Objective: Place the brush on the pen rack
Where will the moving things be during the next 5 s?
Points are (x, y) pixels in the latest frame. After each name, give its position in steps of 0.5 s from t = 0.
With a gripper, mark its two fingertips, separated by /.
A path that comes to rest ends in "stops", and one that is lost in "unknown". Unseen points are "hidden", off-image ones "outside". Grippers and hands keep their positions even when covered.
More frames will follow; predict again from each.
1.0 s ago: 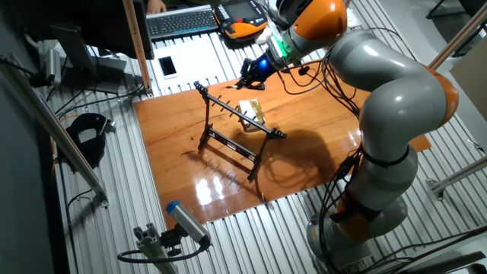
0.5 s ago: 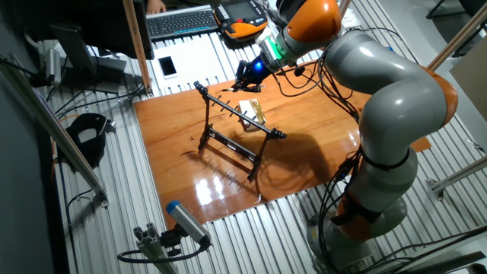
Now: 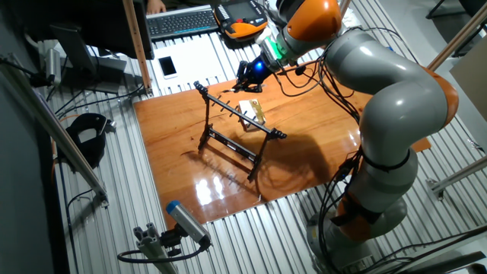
gripper: (235, 89)/(236, 90) (235, 91)/(236, 93) (235, 91)/(236, 93) (235, 92)/(236, 94) (233, 94)/(234, 96) (233, 95)/(234, 96) (232, 95)/(234, 96) (231, 96)/(232, 98) stops

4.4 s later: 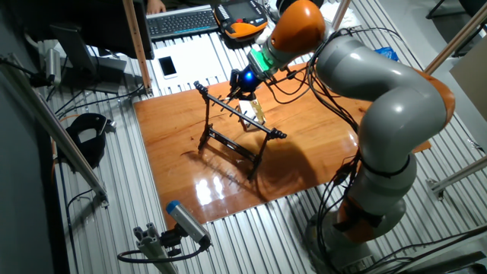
thin dark calligraphy brush: (231, 96) (230, 97) (230, 98) (230, 98) (230, 98) (230, 98) (230, 98) (230, 99) (230, 99) (226, 105) (219, 115)

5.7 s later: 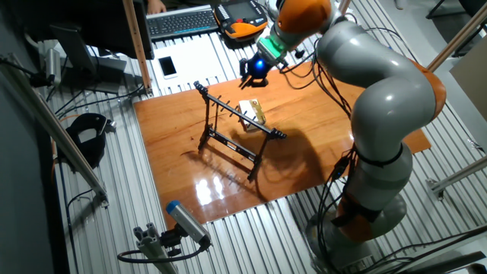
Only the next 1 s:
gripper: (242, 86)/(243, 87) (249, 86)/(249, 86) (261, 80)/(261, 80)

